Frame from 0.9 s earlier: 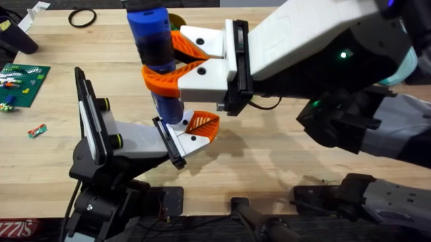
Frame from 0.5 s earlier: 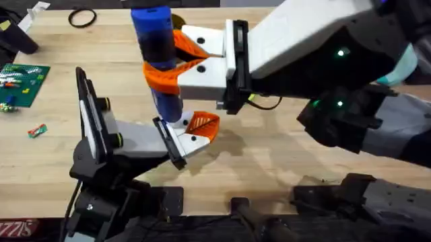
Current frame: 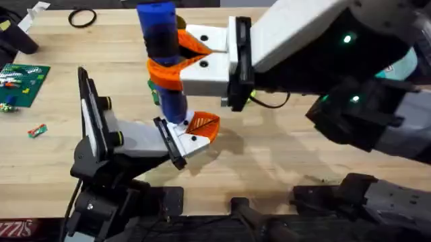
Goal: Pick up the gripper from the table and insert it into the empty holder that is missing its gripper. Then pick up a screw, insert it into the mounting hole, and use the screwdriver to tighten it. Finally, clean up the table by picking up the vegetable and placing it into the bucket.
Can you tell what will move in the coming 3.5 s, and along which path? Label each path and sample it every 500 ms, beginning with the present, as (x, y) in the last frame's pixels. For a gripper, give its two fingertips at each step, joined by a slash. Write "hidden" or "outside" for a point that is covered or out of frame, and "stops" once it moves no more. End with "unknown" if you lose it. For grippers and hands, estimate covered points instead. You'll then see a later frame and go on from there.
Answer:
blue electric screwdriver: (164, 56) (166, 52) (167, 53) (167, 54) (167, 55) (166, 57) (166, 58) (159, 24)
right gripper: (148, 63)/(156, 42) (149, 58)/(156, 34) (150, 59)/(157, 36) (152, 61)/(158, 37) (151, 63)/(157, 38) (151, 64)/(157, 40) (150, 65)/(156, 41) (137, 15)/(147, 8)

